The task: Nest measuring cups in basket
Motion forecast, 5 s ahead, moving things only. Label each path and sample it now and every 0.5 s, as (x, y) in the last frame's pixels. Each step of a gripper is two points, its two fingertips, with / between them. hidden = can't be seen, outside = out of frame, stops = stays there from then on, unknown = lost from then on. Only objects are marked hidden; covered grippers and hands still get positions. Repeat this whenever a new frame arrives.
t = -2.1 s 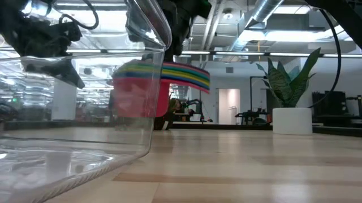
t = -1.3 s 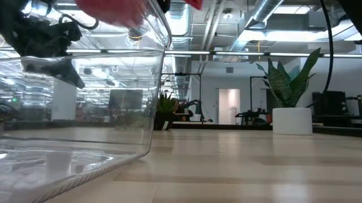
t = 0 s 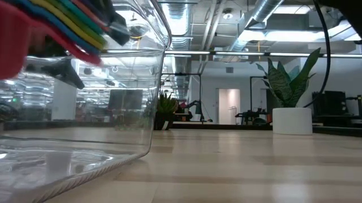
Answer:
stack of colorful measuring cups: (34, 33) (33, 53) (31, 72) (29, 84) (27, 96) (25, 105) (25, 107) (25, 110) stops
robot's left gripper: (82, 87)/(82, 87) (81, 88)/(81, 88) (80, 89)/(80, 89) (80, 89)/(80, 89) (80, 89)/(80, 89) (80, 89)/(80, 89) (80, 89)/(80, 89) (80, 89)/(80, 89) (110, 31)/(110, 31) (112, 22)/(112, 22) outside
robot's right gripper: outside/(14, 13) outside/(8, 42) outside/(11, 58) outside/(20, 65) outside/(24, 68) outside/(30, 65) (11, 11)/(37, 37) (147, 42)/(152, 45) (224, 65)/(225, 59) (257, 90)/(261, 88) (257, 105)/(260, 101)

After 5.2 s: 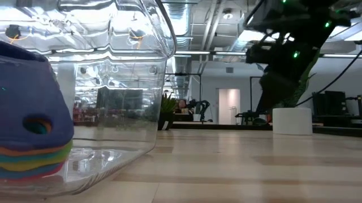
stack of colorful measuring cups: (25, 111) (26, 111) (25, 109) (20, 103) (17, 100) stops
robot's left gripper: outside (22, 17)/(22, 17) (7, 43)/(7, 43) (24, 28)/(24, 28) (15, 10)/(15, 10) outside outside (73, 13)/(73, 13) (75, 19)/(75, 19) (79, 24)/(79, 24) (78, 34)/(78, 34)
robot's right gripper: (255, 113)/(259, 109) (251, 124)/(255, 119) (249, 120)/(252, 116) (247, 119)/(251, 115) (251, 109)/(251, 104) (235, 97)/(232, 96) (261, 69)/(254, 75) (257, 64)/(252, 71) (256, 62)/(253, 70) (259, 57)/(256, 65) (264, 52)/(261, 60)

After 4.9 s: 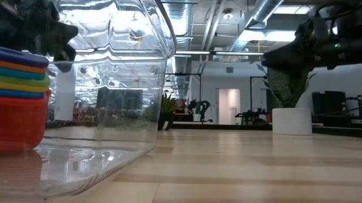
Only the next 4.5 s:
robot's left gripper: (78, 33)/(78, 33) (70, 31)/(70, 31) (70, 31)/(70, 31) (70, 35)/(70, 35) (72, 37)/(72, 37) stops
robot's right gripper: (262, 57)/(260, 65) (272, 50)/(270, 58) (279, 53)/(279, 60) (277, 59)/(277, 65) (281, 55)/(278, 61) stops

